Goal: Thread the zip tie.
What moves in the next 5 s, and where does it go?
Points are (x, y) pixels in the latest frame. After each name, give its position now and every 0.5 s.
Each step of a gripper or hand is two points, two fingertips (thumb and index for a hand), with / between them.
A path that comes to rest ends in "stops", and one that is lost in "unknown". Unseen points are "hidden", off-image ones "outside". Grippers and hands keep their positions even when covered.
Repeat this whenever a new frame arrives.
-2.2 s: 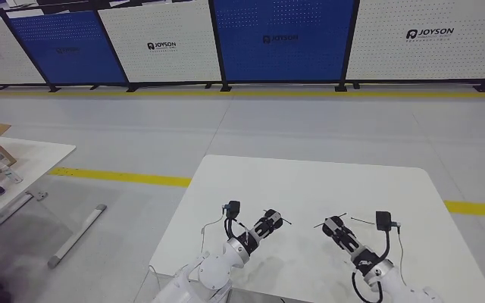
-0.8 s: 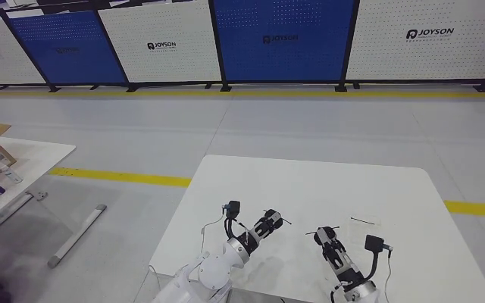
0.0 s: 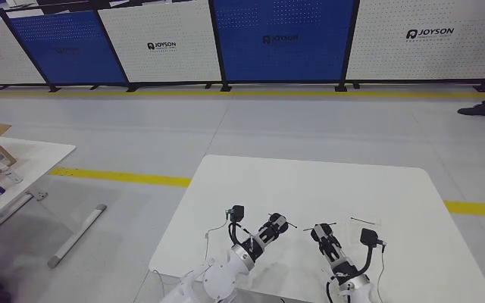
hand on the right: outside outside outside (467, 40)/(470, 46) (436, 42)/(440, 47) (421, 48)/(425, 53) (396, 54)/(399, 60) (383, 54)/(386, 60) (354, 48)/(357, 54) (335, 53)/(338, 59) (306, 60)/(309, 65)

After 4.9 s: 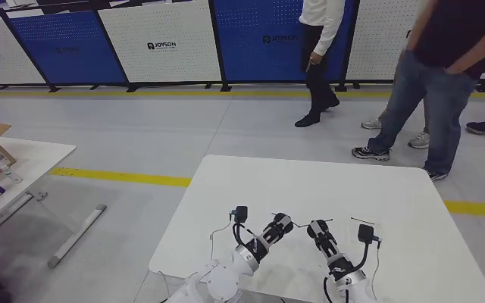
hand on the right: (310, 60)/(313, 64) (291, 58)/(294, 62) (270, 56)/(273, 60) (246, 61)/(249, 64) (232, 65)/(235, 68) (224, 64)/(227, 67) (203, 61)/(206, 65) (183, 64)/(186, 68) (163, 66)/(166, 70) (170, 64)/(172, 68) (180, 53)/(183, 57)
robot's left gripper: (290, 215)/(290, 215) (290, 220)/(294, 218) (294, 220)/(295, 219) (296, 220)/(296, 220) (294, 219)/(295, 219) (294, 219)/(294, 219) (295, 221)/(295, 221) (297, 222)/(297, 222) (297, 222)/(297, 222) (290, 221)/(296, 218) (291, 218)/(292, 218)

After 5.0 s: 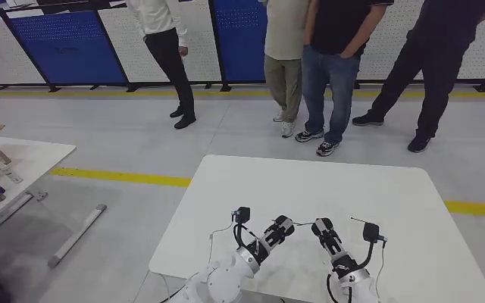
black zip tie: (286, 222) (287, 222) (281, 214) (282, 211) (284, 211) (286, 214) (289, 216) (290, 218) stops
black zip tie: (311, 223) (309, 223) (307, 213) (308, 207) (310, 207) (314, 210) (317, 213) stops
hand on the right: (180, 53)/(183, 57) (183, 52)/(186, 56) (194, 57)/(197, 61) stops
robot's left gripper: (291, 218)/(292, 218) (293, 218)/(293, 218) (285, 210)/(285, 210) (284, 206)/(284, 205) (286, 206)/(286, 206) (289, 209)/(289, 209) (294, 212)/(294, 212) (294, 213)/(294, 213) (296, 215)/(296, 214) stops
robot's right gripper: (316, 218)/(316, 218) (313, 218)/(314, 219) (312, 221)/(322, 231) (304, 224)/(326, 231) (299, 226)/(326, 229) (293, 229)/(323, 228) (296, 225)/(325, 224) (297, 222)/(312, 220) (295, 222)/(308, 219) (297, 220)/(305, 218) (301, 219)/(301, 219)

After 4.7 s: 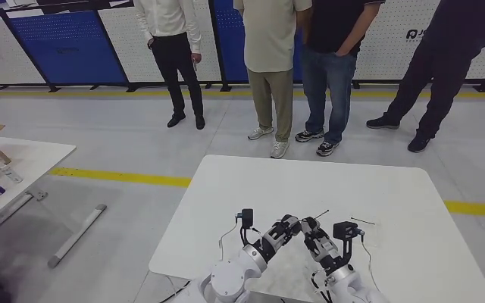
robot's right gripper: (300, 219)/(303, 218) (300, 219)/(300, 219) (299, 220)/(299, 220) (298, 221)/(310, 219) (298, 220)/(307, 218) (302, 219)/(302, 219) (301, 220)/(302, 220) (299, 220)/(310, 218) (303, 219)/(304, 219) (298, 220)/(311, 219) (299, 223)/(326, 222)

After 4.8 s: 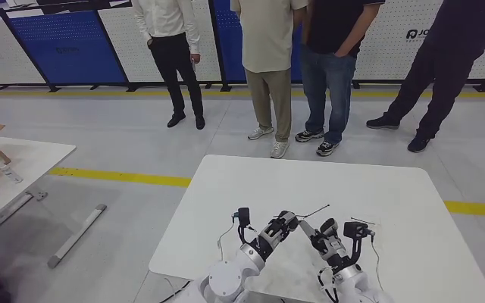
robot's left gripper: (294, 212)/(294, 211) (290, 209)/(290, 209) (287, 211)/(287, 211) (289, 212)/(289, 212) (292, 215)/(292, 215) (293, 212)/(293, 212) (293, 210)/(293, 210) (293, 210)/(293, 210) (286, 205)/(286, 204) (289, 209)/(289, 208) (293, 211)/(293, 210)
robot's right gripper: (300, 221)/(325, 221) (303, 221)/(329, 221) (309, 222)/(328, 224) (307, 218)/(321, 223) (310, 213)/(321, 219) (308, 212)/(311, 214) (307, 213)/(307, 213) (307, 212)/(311, 215) (313, 218)/(324, 225) (305, 225)/(330, 226) (297, 229)/(327, 225)

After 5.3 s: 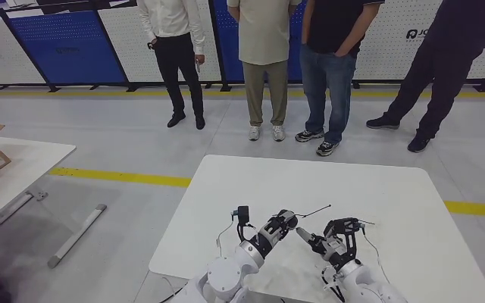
black zip tie: (317, 211) (317, 211) (318, 211) (318, 211) (318, 211) (314, 211) (318, 212) (318, 212) (314, 212) (309, 213) (306, 215)
hand on the right: (196, 61)/(199, 65) (196, 61)/(199, 65) (196, 61)/(199, 65) (196, 61)/(199, 65) (196, 61)/(199, 65) (199, 61)/(202, 65) (199, 62)/(202, 66) (188, 64)/(191, 68) (178, 64)/(181, 69) (171, 64)/(175, 69) (176, 67)/(180, 72)
robot's right gripper: (296, 230)/(326, 224) (294, 226)/(315, 221) (294, 222)/(307, 218) (294, 219)/(308, 215) (295, 216)/(307, 213) (300, 214)/(300, 214) (297, 217)/(299, 216) (294, 217)/(305, 213) (298, 213)/(298, 213) (296, 215)/(297, 215) (295, 219)/(295, 219)

